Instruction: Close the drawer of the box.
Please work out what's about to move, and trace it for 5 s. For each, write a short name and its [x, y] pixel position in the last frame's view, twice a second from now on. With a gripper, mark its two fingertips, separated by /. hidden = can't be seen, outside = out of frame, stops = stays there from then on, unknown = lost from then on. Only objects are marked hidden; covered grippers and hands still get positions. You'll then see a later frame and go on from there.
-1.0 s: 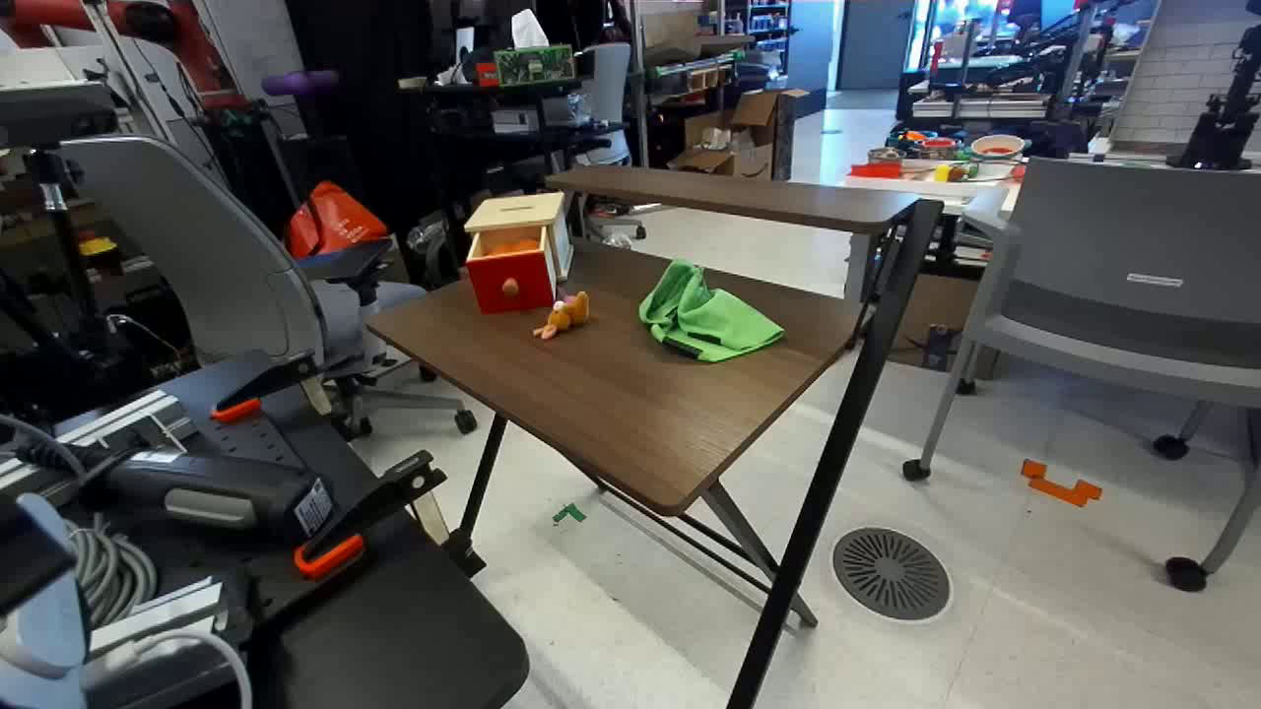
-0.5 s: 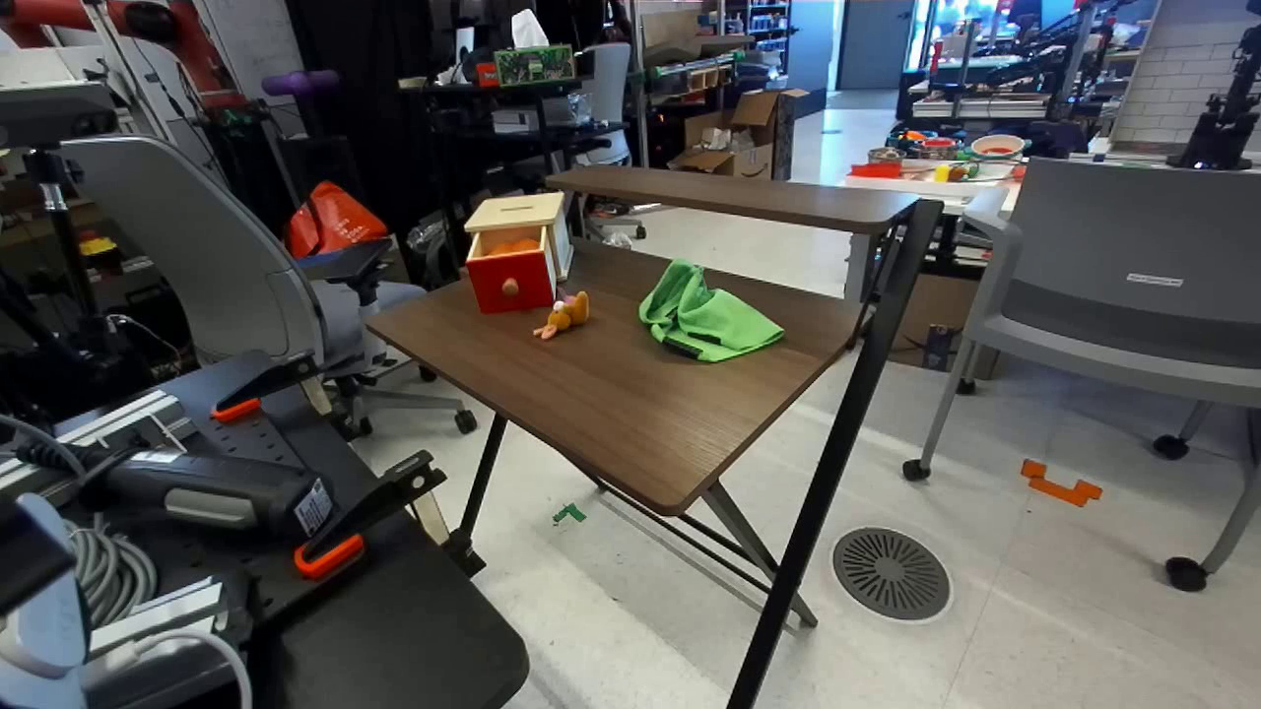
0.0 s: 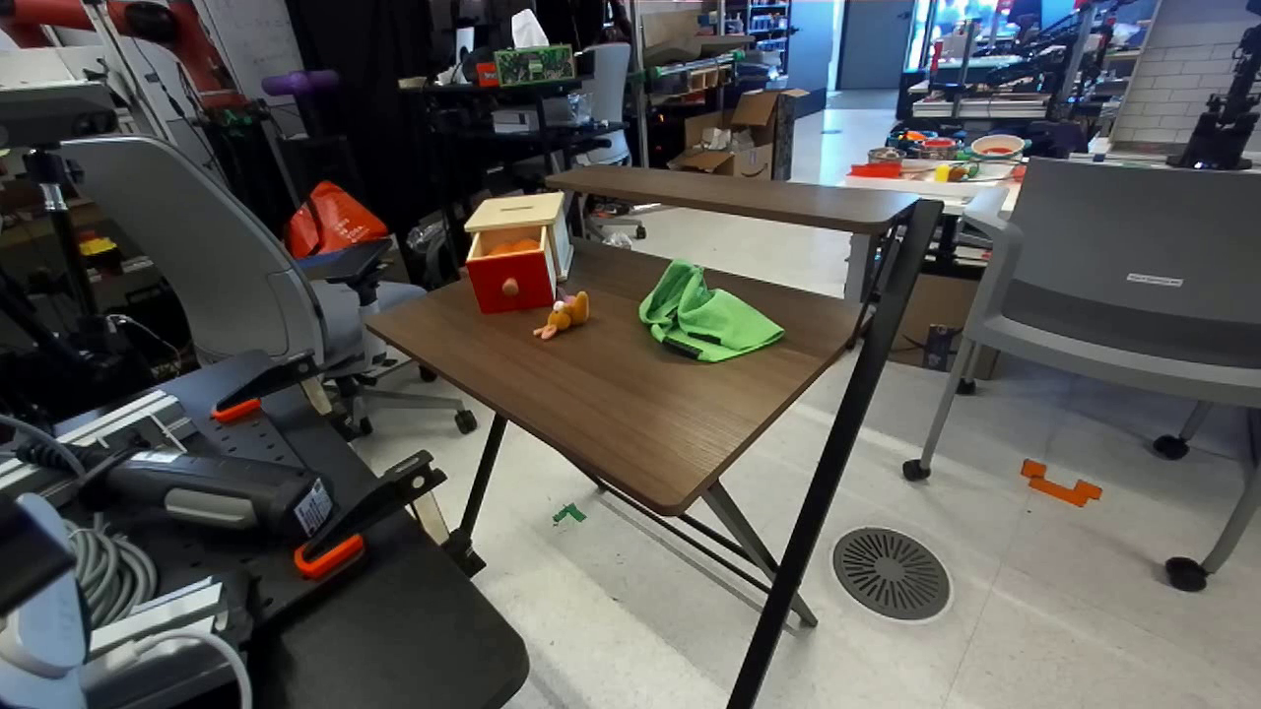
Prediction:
gripper: outside outside outside outside outside outside [436, 58]/[351, 74] [478, 180]/[401, 194] [482, 191]/[405, 204] [498, 278]/[429, 281] [521, 292]/[459, 293]

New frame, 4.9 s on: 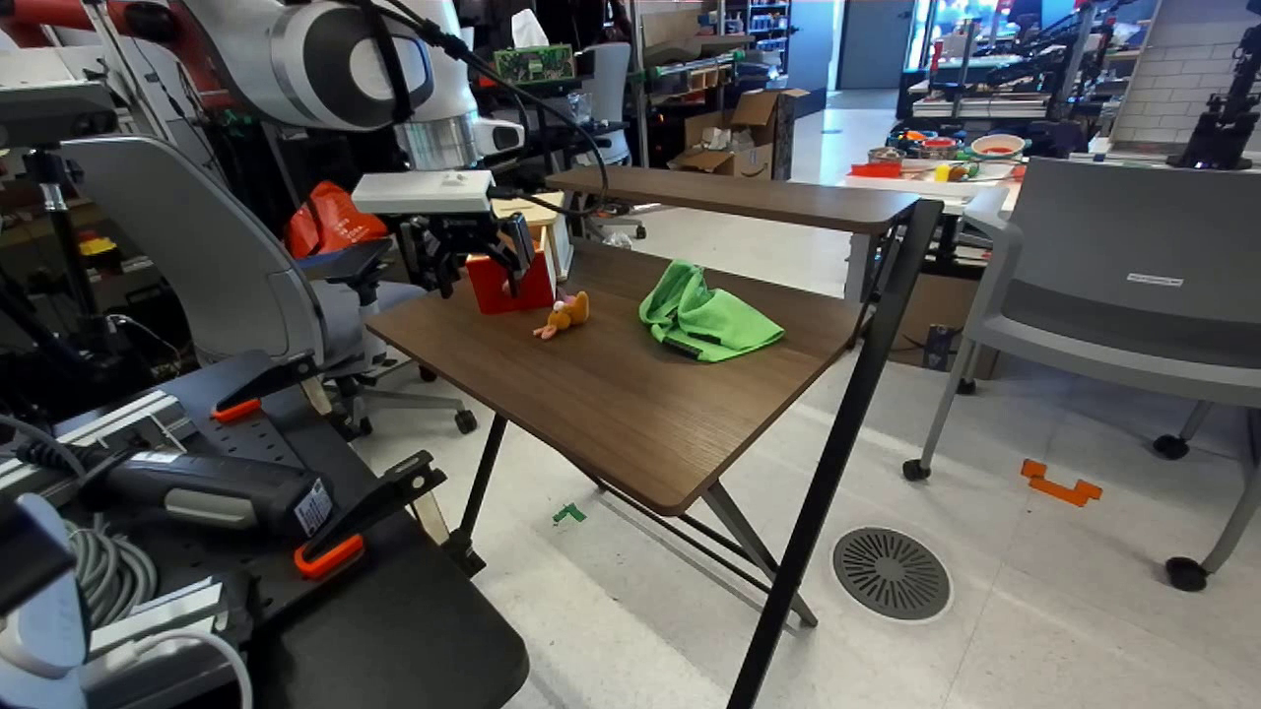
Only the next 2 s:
gripper: [515, 294]/[452, 295] [532, 287]/[474, 289] [530, 272]/[474, 276] [532, 259]/[477, 264] [535, 250]/[482, 255]

